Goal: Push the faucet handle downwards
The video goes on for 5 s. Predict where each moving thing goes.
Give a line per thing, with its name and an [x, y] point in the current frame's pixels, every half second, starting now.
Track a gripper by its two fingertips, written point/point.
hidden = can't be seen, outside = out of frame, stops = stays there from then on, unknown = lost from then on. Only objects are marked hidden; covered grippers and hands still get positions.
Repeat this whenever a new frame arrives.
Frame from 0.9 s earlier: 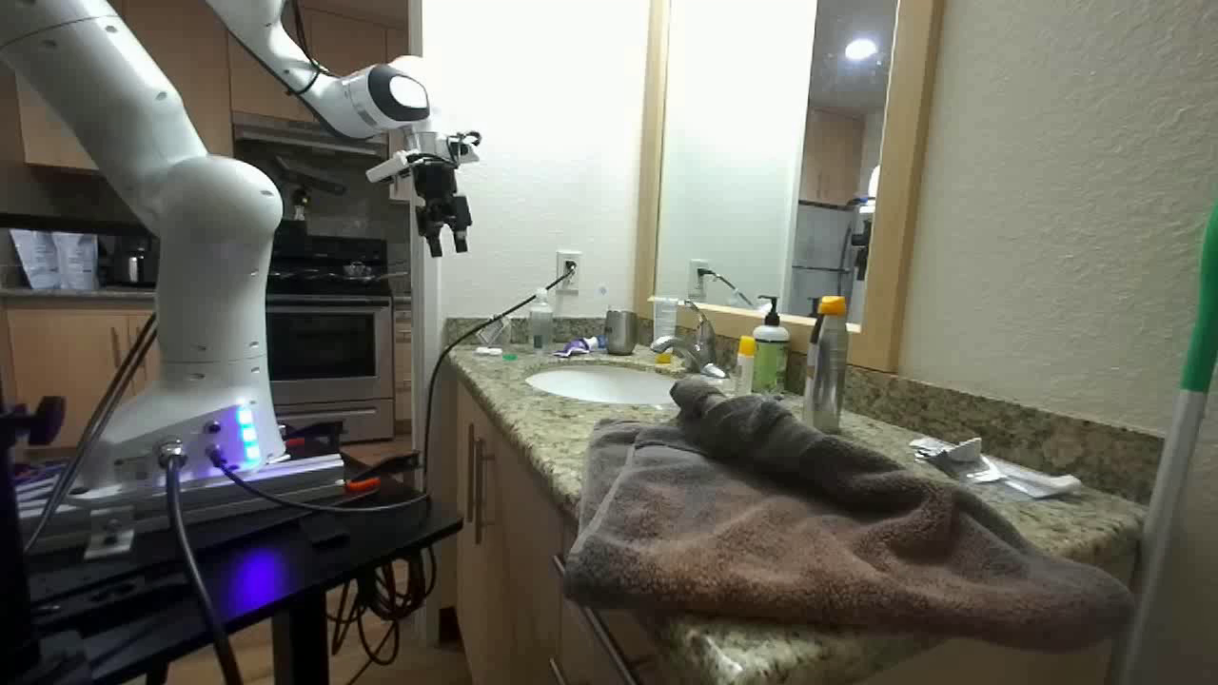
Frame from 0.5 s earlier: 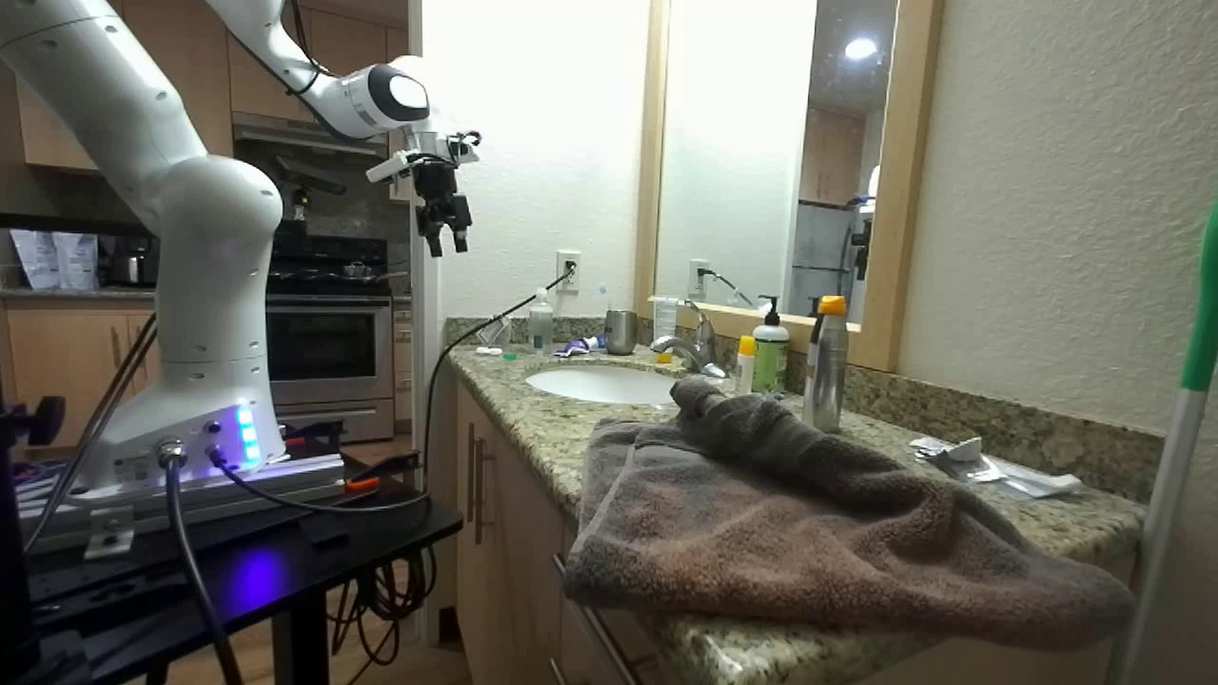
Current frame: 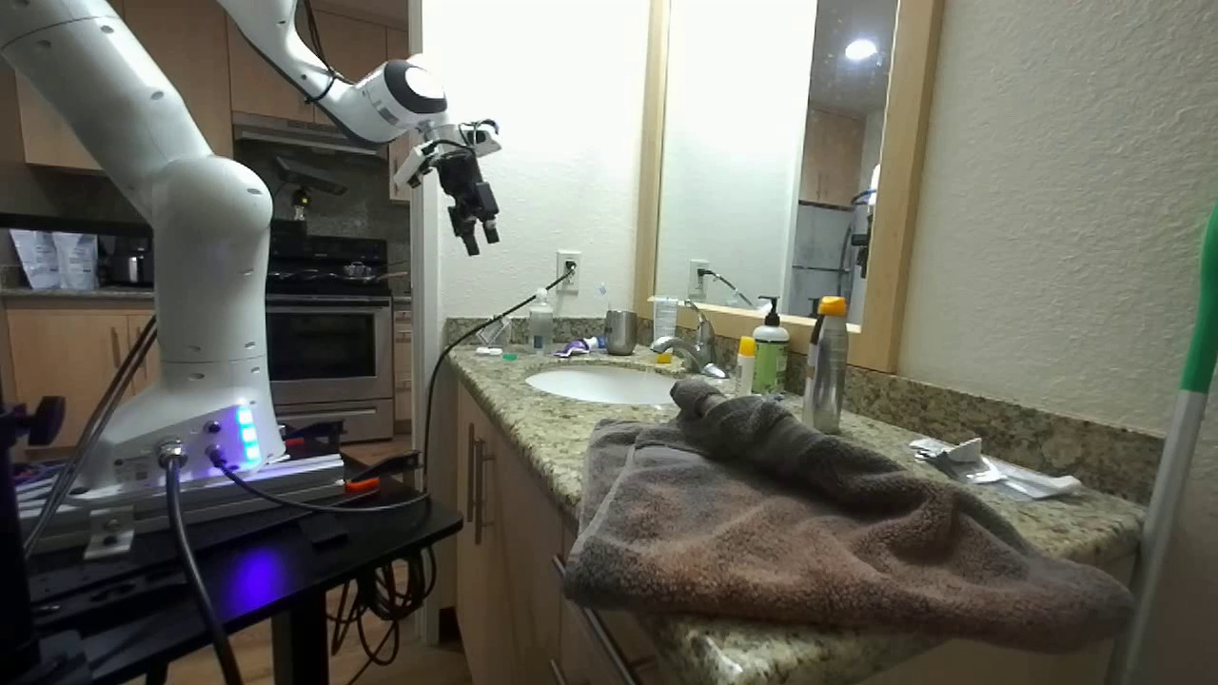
black two-finger robot gripper: [474, 255]/[495, 242] [564, 250]/[577, 237] [586, 254]/[601, 243] [615, 257]/[623, 250] [641, 262]/[645, 258] [649, 271]/[662, 268] [657, 280]/[678, 279] [665, 292]/[693, 291] [673, 304]/[702, 301] [672, 306]/[696, 304] [667, 308]/[690, 307]

